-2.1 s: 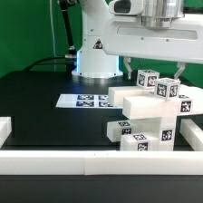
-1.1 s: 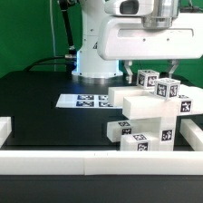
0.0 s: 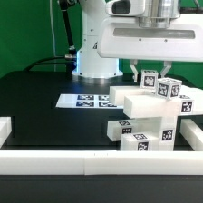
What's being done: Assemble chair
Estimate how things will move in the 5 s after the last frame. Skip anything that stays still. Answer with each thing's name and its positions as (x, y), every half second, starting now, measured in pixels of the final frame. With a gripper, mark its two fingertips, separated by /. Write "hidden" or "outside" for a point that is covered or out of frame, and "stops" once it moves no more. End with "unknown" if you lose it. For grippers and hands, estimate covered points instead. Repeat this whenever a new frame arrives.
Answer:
gripper: (142, 82)/(156, 82) (142, 81)/(156, 83) (145, 81)/(157, 84) (147, 81)/(156, 84) (141, 79)/(167, 86) (137, 80)/(170, 84) (136, 81)/(169, 82) (134, 82)/(165, 81) (142, 82)/(155, 82) (142, 82)/(156, 83) (139, 82)/(153, 84)

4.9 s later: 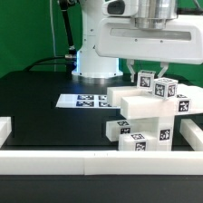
white cube nut with tags: (146, 80) (146, 80) (147, 80) (148, 80) (151, 80) (149, 80) (148, 80) stops
gripper: (139, 82)/(153, 83) (140, 82)/(153, 84) (143, 81)/(152, 84) (142, 80)/(155, 86) (137, 80)/(164, 86) (132, 81)/(165, 84) (131, 83)/(165, 83) (133, 83)/(160, 82) (140, 83)/(154, 83) (140, 82)/(153, 84) (143, 82)/(153, 84)

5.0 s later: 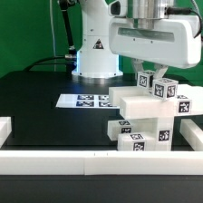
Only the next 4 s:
white cube nut with tags: (147, 80) (150, 80) stops
white chair assembly with tags: (154, 115) (154, 115) (154, 115) (154, 115) (154, 115) (153, 115) (153, 115) (148, 114) (146, 114)
gripper: (143, 82)/(153, 84) (147, 81)/(155, 85) (141, 80)/(166, 86) (138, 81)/(169, 85) (136, 82)/(170, 84) (134, 83)/(167, 83) (144, 83)/(157, 83) (144, 83)/(158, 84) (139, 82)/(164, 84)

